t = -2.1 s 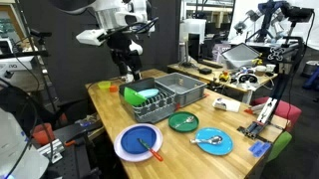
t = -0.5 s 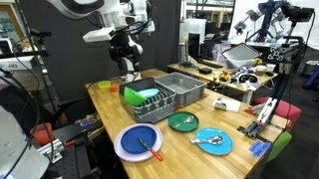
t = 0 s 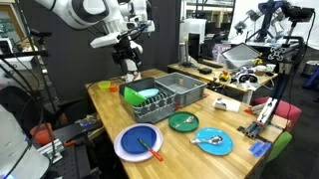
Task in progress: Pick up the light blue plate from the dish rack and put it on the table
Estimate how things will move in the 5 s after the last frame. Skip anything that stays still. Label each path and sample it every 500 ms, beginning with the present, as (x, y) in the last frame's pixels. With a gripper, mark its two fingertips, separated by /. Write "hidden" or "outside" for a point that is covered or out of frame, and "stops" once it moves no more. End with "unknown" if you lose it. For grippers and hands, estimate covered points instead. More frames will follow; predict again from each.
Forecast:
gripper: (140, 70)/(126, 71) (141, 69)/(127, 71) (139, 70)/(126, 71) (138, 72)/(127, 72) (141, 74)/(130, 74) (141, 74)/(130, 74) (142, 76)/(133, 75) (149, 83)/(141, 81) (153, 89)/(145, 87) (157, 91)/(148, 90) (159, 93)/(150, 92)

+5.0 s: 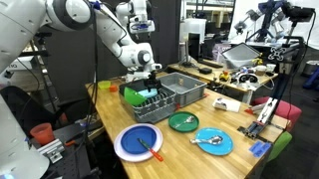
light blue plate: (148, 93) (148, 93) (148, 93) (148, 93) (148, 93) (149, 93) (152, 93) (146, 90) (144, 79) (150, 72) (158, 76)
green bowl: (134, 97) (134, 97) (134, 97) (134, 97) (134, 97) (134, 97) (134, 97) (136, 97) (142, 100) stops
gripper: (159, 93)/(150, 92) (160, 94)/(152, 92) (159, 94)/(155, 93) (159, 94)/(156, 94) (158, 94)/(157, 94) (159, 93)/(159, 93) (162, 93)/(161, 93) (157, 91)/(157, 90) (156, 82)/(155, 81) (162, 74)/(161, 74) (163, 82)/(162, 81)

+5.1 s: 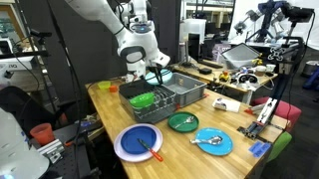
light blue plate: (159, 77) (158, 79) (159, 80) (166, 84) (184, 102) (189, 112) (192, 116) (198, 131) (202, 154) (206, 170) (207, 172)
gripper: (162, 83)/(162, 83) (159, 87)/(159, 87) (159, 87)/(159, 87) (165, 92)/(165, 92) (174, 113)/(175, 112) (176, 123)/(177, 122) (177, 124)/(177, 123) (181, 145)/(182, 144) (185, 165)/(186, 164) outside outside

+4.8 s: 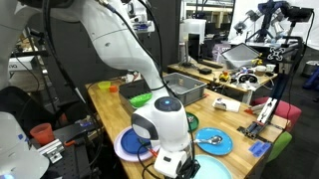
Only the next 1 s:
gripper: outside (184, 177)/(196, 171) (179, 163)/(199, 151)

